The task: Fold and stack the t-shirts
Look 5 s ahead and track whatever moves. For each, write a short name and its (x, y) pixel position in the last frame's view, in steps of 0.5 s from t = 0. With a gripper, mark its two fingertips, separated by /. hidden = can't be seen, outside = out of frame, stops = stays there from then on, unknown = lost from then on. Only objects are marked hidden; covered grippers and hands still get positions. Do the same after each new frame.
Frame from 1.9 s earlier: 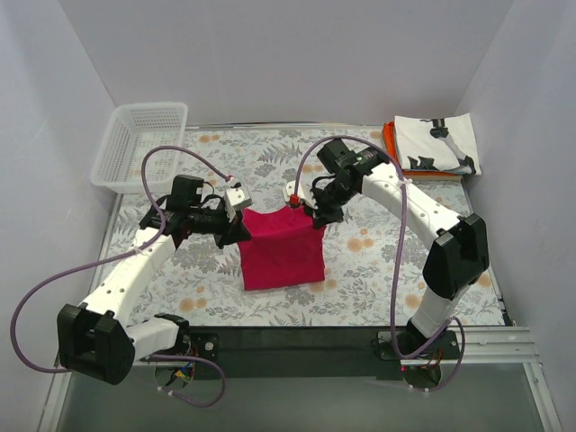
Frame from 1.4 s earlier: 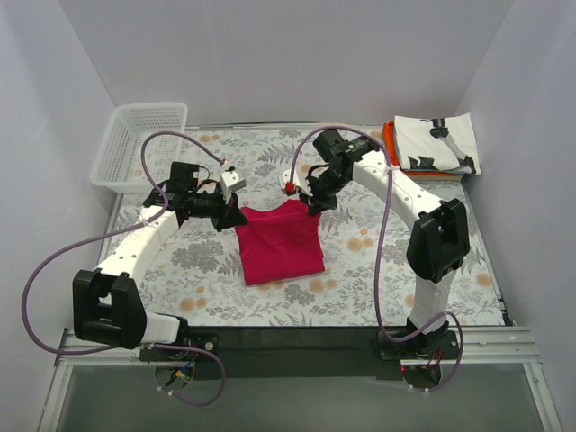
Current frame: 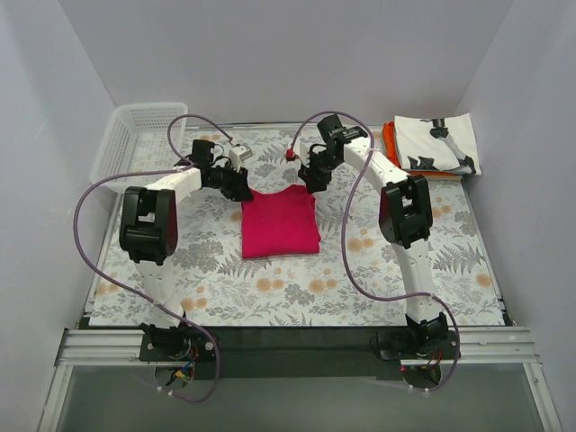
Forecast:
magenta t-shirt: (280, 223) (280, 223) (279, 244) (278, 260) (278, 264) (278, 263) (278, 262) stops
robot's left gripper: (250, 195)/(254, 198) (267, 192)/(271, 198) (273, 237)/(276, 244) (277, 233)/(279, 242) (276, 234)/(278, 243) (280, 237)/(281, 244) (281, 233)/(281, 236) (284, 224)/(285, 226) (283, 229)/(283, 232) (275, 214)/(278, 224) (264, 227)/(268, 234)
robot's right gripper: (308, 192)/(309, 182) (291, 177)/(293, 173) (296, 219)/(297, 217) (292, 219)/(292, 216) (280, 233)/(281, 232) (279, 231)/(280, 230) (278, 232)/(279, 231) (278, 232)/(278, 231) (281, 228)/(285, 222) (311, 212)/(315, 207) (308, 239)/(312, 235)

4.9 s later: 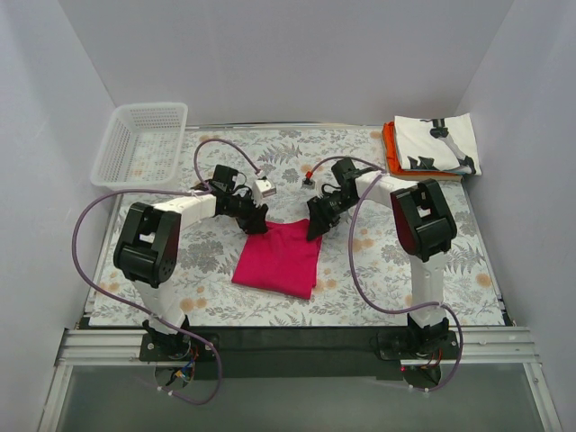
magenta t-shirt: (279, 258) (286, 258) (289, 258) (289, 258) (289, 258) (289, 258) (289, 258) (289, 258) (289, 257) (288, 252) (288, 243)
robot's left gripper: (264, 224)/(268, 232) (262, 235)/(266, 240) (258, 229)/(263, 235) (255, 227)/(263, 235) (257, 221)/(263, 228) (256, 228)/(262, 235) (258, 238)/(259, 239) (255, 234)/(256, 236) (254, 232)/(255, 234) (252, 227)/(254, 228) (253, 219)/(255, 220)
robot's right gripper: (307, 239)/(312, 235) (315, 230)/(317, 229) (318, 230)/(318, 230) (318, 230)/(318, 230) (318, 231)/(318, 230) (318, 230)/(318, 229) (318, 229)/(318, 229) (321, 231)/(321, 230) (322, 225)/(322, 225) (315, 222)/(316, 222) (317, 218)/(317, 218)

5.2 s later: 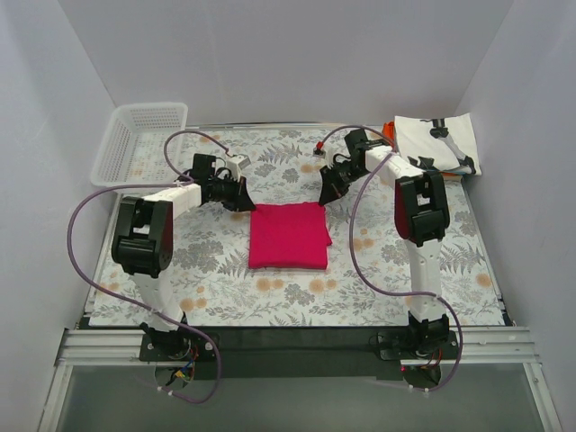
magenta t-shirt: (289, 236) (291, 233) (291, 233) (291, 232) (290, 229) (290, 227) (291, 226) (292, 225) (314, 215) (360, 179) (382, 150)
robot's left gripper: (254, 208)/(255, 208) (253, 186)/(265, 197) (305, 248)/(308, 267) (310, 255)/(311, 258) (312, 241)/(313, 244) (311, 232)/(313, 234) (313, 229)/(314, 232) (317, 228)/(318, 230) (307, 223)/(314, 230) (267, 206)/(278, 214) (262, 212)/(274, 221)
robot's right gripper: (319, 204)/(319, 204) (324, 194)/(333, 190) (343, 215)/(353, 216) (339, 213)/(352, 220) (323, 217)/(333, 228) (321, 219)/(332, 233) (318, 220)/(329, 239) (312, 216)/(320, 230) (322, 207)/(322, 207) (374, 171)/(375, 170) (396, 136)/(397, 135)

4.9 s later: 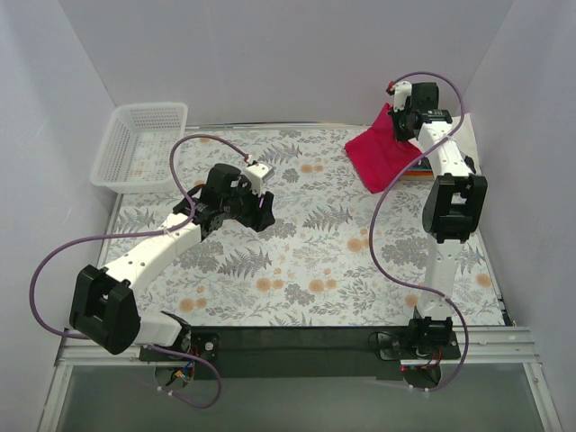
magenta t-shirt: (382, 151) (385, 145) (392, 126) (407, 133) (422, 139) (429, 143) stops
robot's left gripper: (262, 212)/(274, 220) (262, 214)/(275, 222) (262, 214)/(275, 222) (263, 216)/(275, 224) (264, 217)/(277, 224) (268, 217)/(280, 225) (269, 219)/(281, 226) stops
robot's right gripper: (395, 136)/(396, 135) (398, 129)/(399, 129) (404, 112)/(405, 112) (422, 108)/(423, 107) (442, 118)/(444, 118) (451, 145)/(466, 142) (461, 118)/(488, 115) (415, 119)/(428, 109) (413, 146)/(422, 134) (417, 143)/(425, 132) (426, 139)/(435, 128)

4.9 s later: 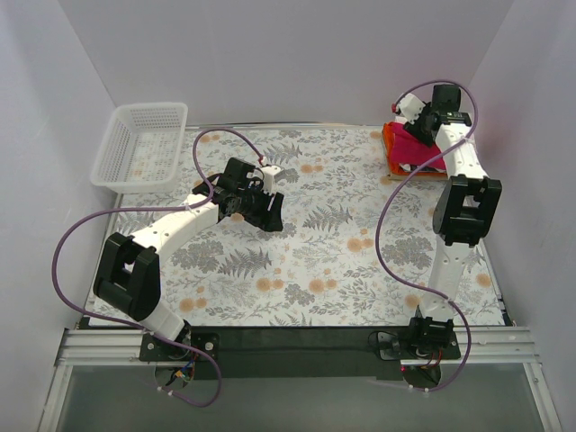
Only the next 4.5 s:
robot's left gripper: (270, 222)/(282, 228) (270, 222)/(282, 229) (269, 222)/(281, 229) (269, 221)/(281, 228) (267, 217)/(280, 224) (267, 222)/(279, 229) (266, 222)/(278, 229) (266, 222)/(278, 229) (265, 222)/(278, 230) (248, 206)/(271, 212)
robot's right gripper: (426, 139)/(434, 128) (438, 129)/(438, 128) (458, 109)/(459, 107) (445, 121)/(461, 109) (446, 155)/(453, 147) (444, 174)/(452, 165) (453, 179)/(455, 175) (467, 161)/(467, 160) (467, 179)/(470, 173) (457, 153)/(483, 126)

